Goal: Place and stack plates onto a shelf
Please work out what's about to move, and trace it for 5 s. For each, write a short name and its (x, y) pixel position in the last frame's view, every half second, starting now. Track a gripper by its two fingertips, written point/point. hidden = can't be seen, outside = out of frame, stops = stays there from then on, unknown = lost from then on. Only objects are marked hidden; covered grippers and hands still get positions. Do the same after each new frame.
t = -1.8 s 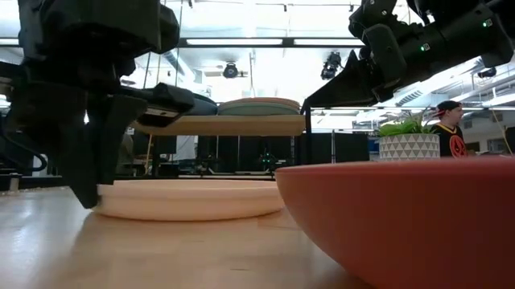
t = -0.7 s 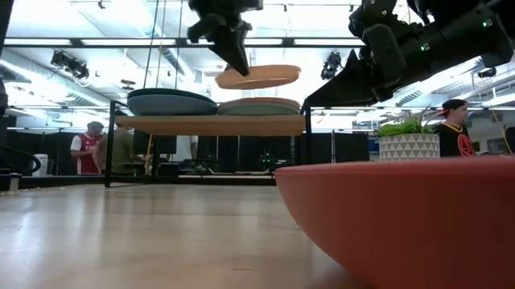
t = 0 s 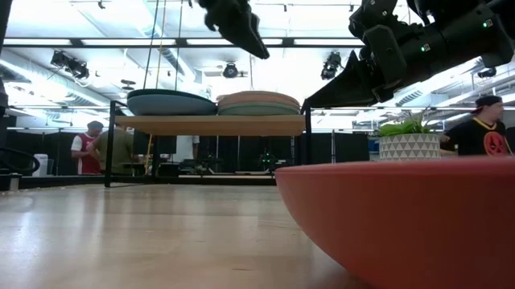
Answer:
red-orange plate: (435, 223) (435, 223) (435, 223) (435, 223) (435, 223) (435, 223) (435, 223) (435, 223) (436, 217) (387, 173) (281, 71)
robot's left gripper: (267, 56)/(264, 56) (240, 80)/(241, 83) (243, 99)/(243, 102) (246, 104)/(244, 105) (273, 46)/(269, 41) (219, 102)/(197, 95) (178, 168)/(150, 169) (136, 121)/(108, 119) (136, 83)/(109, 76) (116, 74)/(92, 68) (110, 63)/(87, 60)
robot's right gripper: (309, 103)/(311, 105) (308, 101)/(310, 103) (308, 101)/(310, 103) (308, 101)/(310, 103) (312, 108)/(313, 109) (330, 104)/(331, 105) (340, 116)/(334, 123) (394, 127)/(370, 147) (426, 183)/(396, 194) (378, 190)/(378, 190) (280, 70)/(280, 71)

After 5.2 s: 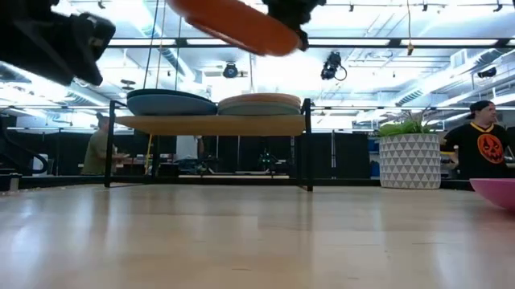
red-orange plate: (232, 22) (198, 22) (179, 59) (177, 76) (174, 93) stops
bright pink plate: (505, 193) (505, 193) (505, 193) (505, 193) (505, 193) (505, 193) (505, 193) (505, 193) (506, 194) (497, 184) (473, 157)
robot's left gripper: (98, 82)/(72, 80) (95, 74)/(72, 72) (99, 71)/(77, 67) (100, 69)/(79, 65) (102, 70)/(82, 67) (100, 77)/(80, 75) (98, 83)/(78, 83) stops
robot's right gripper: (259, 48)/(259, 48) (226, 42)/(227, 43) (208, 74)/(208, 75) (211, 83)/(213, 87) (220, 68)/(222, 74) (277, 71)/(275, 78) (388, 117)/(376, 122) (482, 143)/(468, 145) outside/(496, 175) outside/(509, 189) (493, 175)/(493, 175)

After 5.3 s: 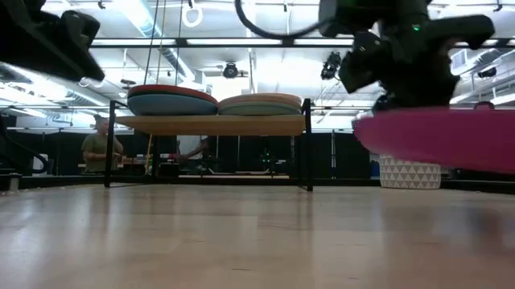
bright pink plate: (459, 140) (416, 124) (372, 108) (335, 94) (322, 85) (314, 75) (308, 70) (252, 22) (208, 40) (177, 70) (175, 78)
robot's left gripper: (101, 79)/(81, 79) (159, 80)/(145, 86) (221, 58)/(206, 87) (261, 65)/(246, 99) (273, 72)/(260, 99) (266, 91)/(262, 99) (265, 93)/(261, 100) (227, 33)/(226, 39) (169, 45)/(168, 49) (158, 76)/(157, 79) (164, 70)/(159, 79)
robot's right gripper: (437, 148)/(437, 148) (374, 128)/(374, 129) (353, 128)/(353, 128) (344, 126)/(344, 127) (332, 121)/(332, 122) (327, 116)/(328, 121) (326, 78)/(328, 88) (347, 31)/(349, 39) (347, 32)/(349, 39) (344, 40)/(345, 47) (336, 45)/(337, 51)

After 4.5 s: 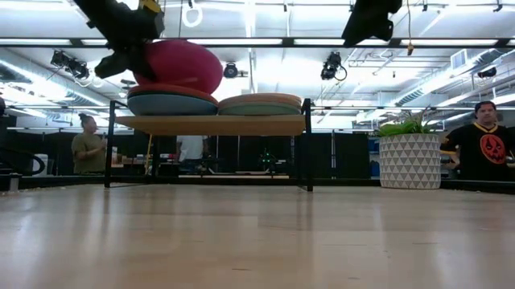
bright pink plate: (177, 70) (175, 78) (173, 83) (173, 86) (173, 89) stops
robot's left gripper: (158, 76)/(157, 79) (164, 70)/(159, 79) (159, 75)/(153, 79) (158, 77)/(152, 78) (168, 10)/(156, 2) (153, 23)/(146, 18) (148, 39)/(145, 35) (136, 37)/(136, 37) stops
robot's right gripper: (344, 40)/(345, 47) (336, 45)/(337, 51) (333, 47)/(334, 53) (322, 80)/(323, 84) (309, 88)/(309, 93) (333, 78)/(332, 83) (356, 77)/(356, 81) (372, 64)/(372, 69) (373, 59)/(373, 64) stops

